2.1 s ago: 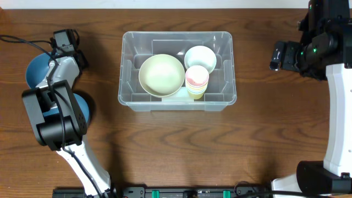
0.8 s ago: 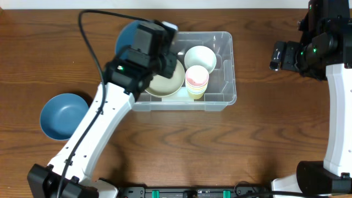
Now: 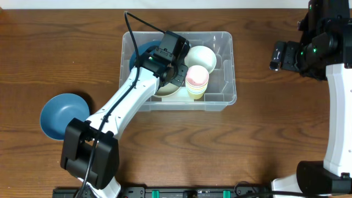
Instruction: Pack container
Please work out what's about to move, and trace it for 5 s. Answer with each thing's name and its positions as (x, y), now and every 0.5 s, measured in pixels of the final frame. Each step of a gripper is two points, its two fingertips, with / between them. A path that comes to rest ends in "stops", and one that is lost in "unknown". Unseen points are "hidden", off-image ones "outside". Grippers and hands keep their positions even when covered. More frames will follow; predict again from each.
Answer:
blue bowl: (153, 64) (153, 66) (152, 69) (155, 71) (158, 73) stops
robot's left gripper: (176, 72)/(176, 72) (176, 72)/(176, 73) (175, 75)/(175, 76) (176, 75)/(176, 75) (178, 74)/(181, 75) (177, 71)/(184, 73) (179, 74)/(180, 74) (176, 84)/(177, 85) (175, 75)/(184, 78) (134, 57)/(148, 59) (75, 85)/(95, 75)

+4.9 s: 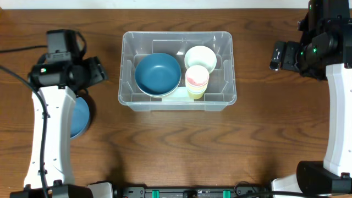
blue bowl: (65, 117) (65, 117) (65, 116) (66, 115) (66, 114) (67, 113) (70, 108) (75, 97) hidden (151, 65) (155, 70)
robot's left gripper: (79, 81)/(100, 72) (80, 97)/(97, 85) (80, 100)/(95, 88) (79, 99)/(91, 89) (82, 97)/(87, 94) (81, 98)/(88, 92) (86, 98)/(86, 97) (95, 81)/(95, 81) (131, 66)/(132, 66) (172, 79)/(173, 79) (169, 77)/(178, 83)

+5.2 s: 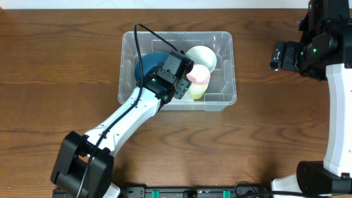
robot's left gripper: (165, 71)/(182, 83) (136, 55)/(163, 65) (99, 65)/(138, 72) (83, 95)/(122, 103) (60, 135)/(100, 136) (70, 116)/(107, 113) (99, 108)/(130, 112) (106, 107)/(135, 112) (100, 111)/(129, 113) stops

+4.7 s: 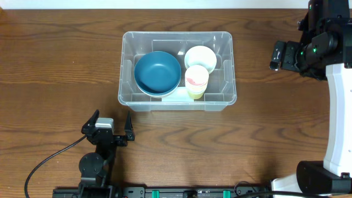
robot's right gripper: (273, 61)/(308, 69) (275, 62)/(311, 70) (278, 137)/(316, 146) (274, 144)/(308, 153) (270, 98)/(303, 97) (262, 99)/(296, 93) (256, 106)/(290, 100) (251, 111)/(282, 106) stops

